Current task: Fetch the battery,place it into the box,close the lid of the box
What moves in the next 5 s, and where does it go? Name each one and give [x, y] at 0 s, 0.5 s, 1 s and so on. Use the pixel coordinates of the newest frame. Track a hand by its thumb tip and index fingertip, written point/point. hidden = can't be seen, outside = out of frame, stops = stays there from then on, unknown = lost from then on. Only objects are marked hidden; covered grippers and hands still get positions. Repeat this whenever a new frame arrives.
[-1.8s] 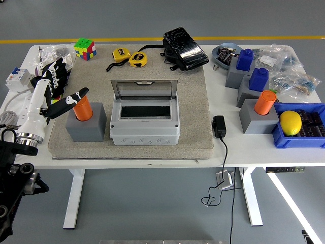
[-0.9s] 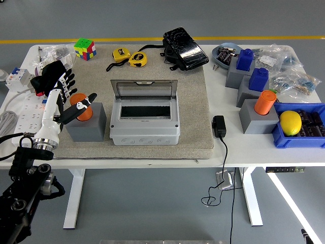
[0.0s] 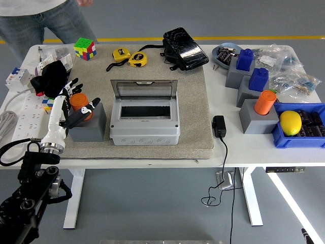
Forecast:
orange cylindrical battery: [82, 107] [82, 107] [82, 107] [83, 107] [84, 108] [84, 109] [83, 109] [82, 109] [81, 107] [81, 105] [82, 94]
left robot hand: [99, 99]/[78, 79] [103, 103]/[80, 81] [105, 104]/[86, 83] [108, 103]/[90, 84] [109, 104]/[93, 86] [110, 105]/[96, 95] [109, 103]/[95, 100] [107, 99]/[93, 99] [106, 95]/[92, 98] [106, 96]/[93, 97] [106, 87]/[94, 87]
human hand on the left: outside [71, 10]/[67, 13] [90, 18]/[90, 21] [94, 22]/[96, 26] [95, 22]/[96, 26] [83, 12]/[87, 17] outside outside outside outside outside
human hand on the right: [80, 4]/[85, 6] [139, 70]/[140, 83] [141, 76]/[142, 91] [142, 78]/[143, 92] stops

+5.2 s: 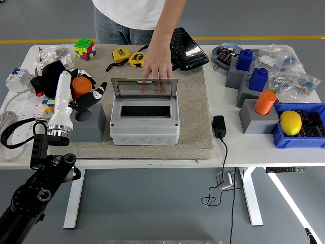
orange cylindrical battery: [82, 89] [97, 87] [124, 108] [134, 117] [140, 113] [150, 109] [157, 111] [158, 113] [159, 117] [154, 116] [144, 112]
left robot hand: [106, 83]/[95, 83] [121, 90]/[113, 84] [146, 116]/[141, 102] [155, 128]/[152, 111] [160, 123]/[157, 106] [170, 118]/[167, 102] [176, 121]/[173, 104] [178, 123]/[175, 106] [182, 130]/[179, 113] [190, 125]/[183, 91] [195, 110]/[182, 59]
right robot hand: [299, 243]/[306, 229] [301, 243]/[308, 228] [304, 243]/[311, 226] [305, 243]/[311, 225] stops
human hand on the left: outside outside outside outside [89, 17]/[88, 17] [95, 14]/[95, 19] stops

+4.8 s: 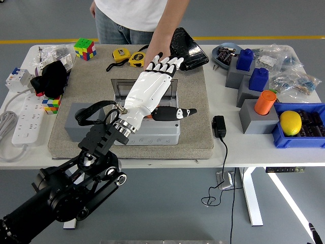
tinted transparent box lid: [145, 88] [145, 88] [145, 88] [145, 88] [145, 88] [145, 88] [144, 96] [145, 103] [145, 108] stops
left robot hand: [196, 111]/[183, 59] [193, 110]/[180, 60] [186, 97]/[172, 53] [169, 90]/[151, 57] [158, 87]/[141, 64] [152, 93]/[136, 75] [145, 97]/[128, 89] [138, 81]/[121, 67] [120, 63]/[101, 40] [61, 43]/[36, 10] [23, 40]/[27, 27]
human hand on the right: [144, 78]/[143, 91] [144, 78]/[143, 91] [144, 78]/[143, 91] [144, 78]/[143, 91] [144, 78]/[143, 91] [144, 78]/[143, 91] [143, 78]/[142, 92] [124, 54]/[122, 63] [90, 34]/[87, 39] [10, 32]/[11, 35] outside

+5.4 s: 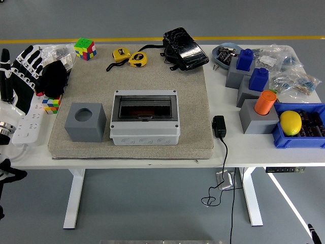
left robot hand: [5, 50]/[31, 47] [1, 51]/[25, 48] [11, 53]/[31, 51] [11, 52]/[30, 50] [10, 50]/[29, 49] [11, 50]/[30, 49] [12, 51]/[31, 50] [14, 52]/[32, 51] [15, 52]/[33, 51] [16, 51]/[32, 50] [19, 52]/[32, 50]

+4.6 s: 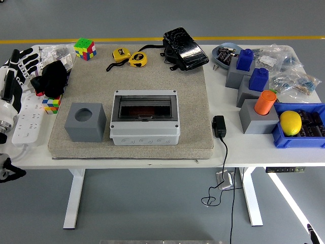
left robot hand: [16, 50]/[32, 49] [19, 52]/[32, 50] [26, 55]/[34, 52] [31, 57]/[35, 53] [32, 57]/[37, 52] stops

